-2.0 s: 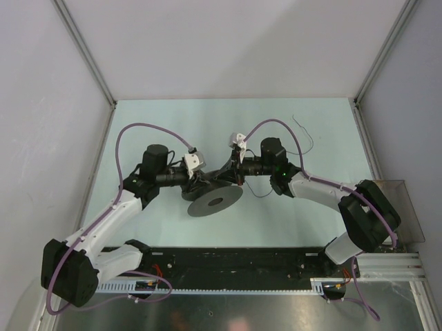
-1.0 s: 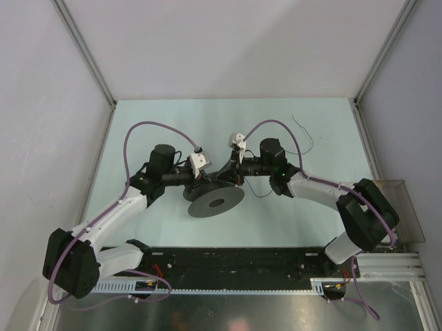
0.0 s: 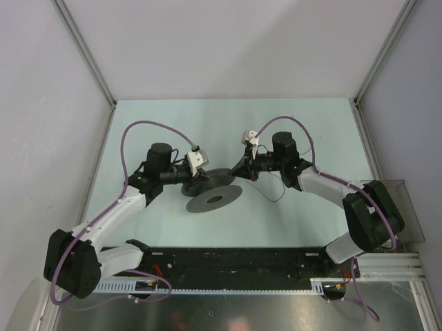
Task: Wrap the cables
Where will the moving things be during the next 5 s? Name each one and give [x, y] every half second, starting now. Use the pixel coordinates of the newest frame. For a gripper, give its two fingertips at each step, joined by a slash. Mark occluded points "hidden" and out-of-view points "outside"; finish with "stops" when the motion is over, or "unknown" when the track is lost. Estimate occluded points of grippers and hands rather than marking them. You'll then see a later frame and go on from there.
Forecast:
dark grey spool: [211, 190] [211, 190] [211, 188] [211, 188] [211, 187] [213, 185] [207, 178] [203, 150] [203, 139] [204, 135] [204, 123]
thin dark cable: [279, 169] [279, 169] [278, 169] [278, 168] [278, 168] [278, 168] [275, 163] [266, 150] [268, 147] [266, 147] [260, 150]
robot's left gripper: [210, 177]/[210, 177] [208, 173]/[211, 180] [207, 168]/[212, 179] [207, 164]/[212, 175] [209, 168]/[212, 174] [212, 171]/[212, 171] [207, 169]/[207, 169] [199, 134]/[199, 134] [198, 124]/[198, 124] [197, 122]/[197, 122] [196, 107]/[196, 107]
robot's right gripper: [230, 173]/[230, 173] [228, 173]/[228, 173] [226, 170]/[226, 170] [225, 168]/[225, 168] [224, 168]/[224, 168] [227, 166]/[227, 166] [235, 169]/[239, 158] [259, 159]/[270, 142] [270, 172]/[272, 150] [255, 168]/[254, 152] [250, 152]/[250, 152]

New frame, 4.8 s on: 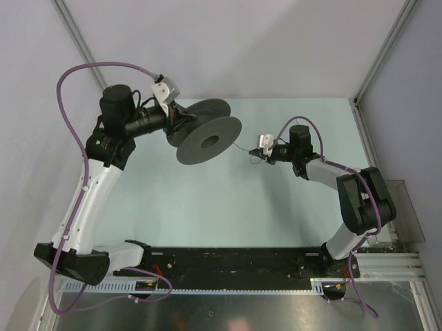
dark grey spool: [204, 131] [203, 103] [206, 117] [213, 134] [217, 150] [214, 141] [211, 115] [202, 94] [186, 90] [182, 93] [182, 97]
thin dark cable: [263, 148] [254, 155] [237, 184] [234, 170] [250, 143] [265, 134] [259, 152] [233, 157] [202, 157] stops
robot's left gripper: [197, 116]/[197, 116] [189, 92]/[189, 92] [192, 107]/[192, 107] [204, 123]/[204, 123] [213, 138]/[213, 138] [205, 124]/[205, 124] [200, 98]/[200, 98] [187, 78]/[187, 78] [168, 81]/[168, 81] [163, 85]/[163, 85] [165, 90]/[165, 90]
robot's right gripper: [249, 152]/[249, 152] [240, 161]/[240, 161] [227, 157]/[227, 157] [229, 123]/[229, 123] [255, 89]/[257, 87] [276, 103]/[276, 103] [262, 138]/[271, 125] [258, 142]/[270, 125] [226, 161]/[237, 144] [196, 172]/[208, 155] [189, 152]/[192, 148]

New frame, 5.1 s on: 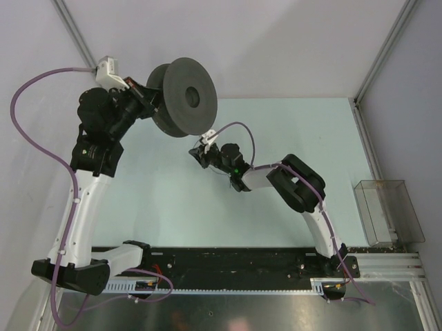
dark grey spool: [182, 97] [178, 106] [199, 144] [210, 152] [212, 133] [208, 114] [202, 102] [198, 97] [198, 96] [192, 95] [183, 95]
thin dark cable: [202, 153] [214, 158] [233, 147] [249, 136] [233, 139] [208, 132] [202, 113] [216, 126] [218, 126] [214, 128] [207, 132]
robot's left gripper: [164, 90]/[164, 90] [158, 92]/[158, 92] [193, 131]/[193, 131] [211, 144]/[211, 144] [206, 122]/[206, 122] [194, 99]/[194, 99] [185, 92]/[185, 92] [179, 89]/[179, 89] [179, 90]/[179, 90] [175, 89]/[175, 89] [166, 89]/[166, 89]
robot's right gripper: [189, 152]/[189, 151] [205, 175]/[205, 175] [223, 156]/[223, 156] [253, 116]/[253, 116] [258, 134]/[261, 124] [260, 142]/[272, 122] [253, 141]/[267, 127] [222, 147]/[239, 137] [215, 139]/[234, 131] [221, 139]/[223, 138] [212, 157]/[212, 157]

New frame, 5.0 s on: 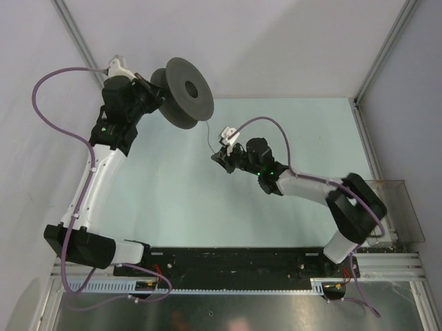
dark grey spool: [182, 93] [204, 137] [216, 151] [222, 157] [225, 156] [226, 153] [228, 149] [231, 148] [227, 150] [225, 150] [225, 144]
thin dark cable: [207, 131] [209, 147] [222, 145] [227, 153] [229, 156] [230, 154] [232, 151] [235, 148] [233, 152] [226, 156] [220, 155]
robot's left gripper: [166, 89]/[166, 89] [197, 126]/[197, 126] [214, 142]/[214, 142] [218, 147]/[218, 147] [220, 149]/[220, 149] [223, 149]/[223, 149] [223, 145]/[223, 145] [226, 139]/[226, 139] [223, 142]/[223, 142] [222, 145]/[222, 145] [220, 134]/[220, 134]
robot's right gripper: [212, 157]/[212, 157] [218, 154]/[218, 154] [233, 125]/[233, 125] [245, 141]/[245, 141] [247, 148]/[247, 148] [246, 146]/[246, 146] [251, 142]/[251, 142] [258, 138]/[258, 138] [268, 135]/[268, 135] [271, 142]/[277, 132] [263, 159]/[272, 148]

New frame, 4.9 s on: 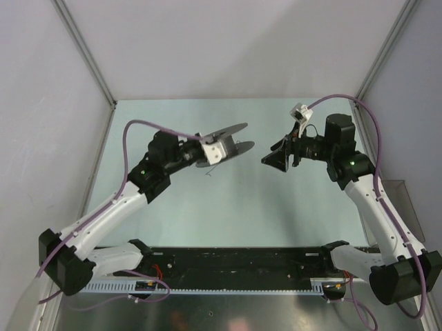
dark grey spool: [225, 146] [224, 130] [227, 119] [236, 118] [241, 118] [242, 118] [237, 108] [228, 106] [227, 121] [229, 142] [233, 136]
thin dark cable: [220, 156] [227, 146] [235, 141] [247, 145] [253, 144] [254, 145] [252, 141] [238, 137] [229, 130] [231, 134] [239, 132]
robot's left gripper: [220, 136]/[220, 136] [216, 109]/[216, 109] [220, 108]/[220, 108] [228, 105]/[228, 105] [231, 105]/[231, 105] [232, 105]/[232, 105] [226, 97]/[226, 97] [217, 95]/[217, 95] [218, 110]/[218, 110] [225, 132]/[225, 132] [226, 121]/[226, 121]
robot's right gripper: [262, 159]/[271, 148] [272, 159]/[288, 145] [265, 179]/[272, 159] [256, 189]/[257, 172] [248, 191]/[248, 178] [247, 187]/[247, 178] [247, 183]/[247, 183] [241, 180]/[241, 180] [236, 158]/[236, 158] [249, 119]/[249, 119] [275, 123]/[275, 123]

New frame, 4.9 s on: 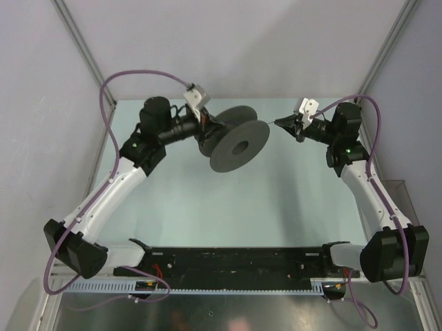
dark grey spool: [233, 139] [231, 111] [227, 104] [225, 106] [228, 108] [230, 110] [232, 114] [233, 125] [234, 117] [227, 108] [224, 107]
thin dark cable: [239, 134] [235, 113] [229, 107] [227, 109] [230, 111] [231, 113] [233, 116] [234, 126] [235, 119] [227, 110] [224, 108]
robot's left gripper: [226, 125]/[226, 125] [217, 97]/[217, 97] [212, 93]/[212, 93] [211, 107]/[211, 107] [214, 109]/[214, 109] [216, 111]/[216, 111] [218, 113]/[218, 113] [220, 128]/[220, 128] [225, 121]/[225, 121] [224, 127]/[226, 121] [215, 144]/[217, 137]
robot's right gripper: [276, 121]/[276, 121] [262, 123]/[262, 123] [239, 115]/[239, 115] [236, 118]/[236, 118] [238, 118]/[238, 118] [238, 119]/[238, 119] [240, 121]/[240, 121] [239, 135]/[239, 135] [242, 128]/[242, 128] [230, 111]/[230, 111] [231, 118]/[232, 118]

